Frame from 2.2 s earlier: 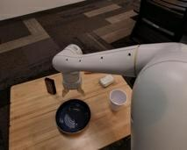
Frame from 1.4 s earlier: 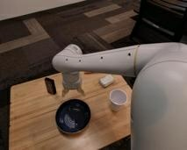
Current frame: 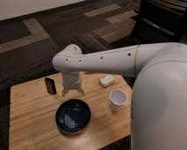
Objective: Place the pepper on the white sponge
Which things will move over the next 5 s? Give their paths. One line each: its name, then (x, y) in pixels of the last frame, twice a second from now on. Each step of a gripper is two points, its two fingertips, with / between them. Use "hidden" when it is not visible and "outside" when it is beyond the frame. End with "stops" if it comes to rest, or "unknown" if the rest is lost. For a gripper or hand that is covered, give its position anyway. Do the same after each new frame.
robot's right gripper: (66, 99)/(84, 97) (66, 99)/(84, 97) (66, 99)/(84, 97) (66, 99)/(84, 97) (67, 99)/(86, 98) (78, 93)/(96, 93) (87, 84)/(104, 83) (86, 76)/(102, 75) (87, 76)/(103, 75) (88, 72)/(102, 73) (84, 68)/(97, 70)

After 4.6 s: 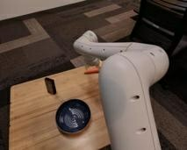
red-orange pepper: (93, 71) (93, 71) hidden hidden hidden hidden hidden hidden hidden hidden (97, 71)
robot's right gripper: (87, 71)/(101, 72) (83, 69)/(97, 71) (86, 70)/(98, 73) (84, 68)/(96, 71) (85, 69)/(97, 73) (87, 70)/(99, 74) (91, 72)/(100, 75) (96, 71)/(97, 71) (93, 70)/(103, 73) (92, 69)/(107, 75) (92, 70)/(107, 75)

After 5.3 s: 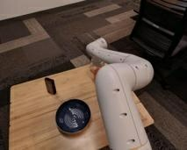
red-orange pepper: (97, 71) (97, 70) (97, 69) (97, 69) (96, 69) hidden (103, 75) (107, 77) (110, 79) (109, 79) (108, 79)
robot's right gripper: (91, 71)/(106, 75) (87, 70)/(102, 72) (89, 69)/(103, 72) (92, 71)/(100, 72) (95, 69)/(95, 69) (97, 69)/(98, 69) (103, 73)/(104, 73) (108, 76)/(109, 76) (110, 77)/(111, 77) (109, 77)/(110, 77) (106, 77)/(109, 77)

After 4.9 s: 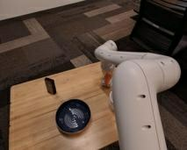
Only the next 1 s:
robot's right gripper: (107, 77)/(108, 77) (103, 76)/(112, 78) (103, 77)/(112, 78)

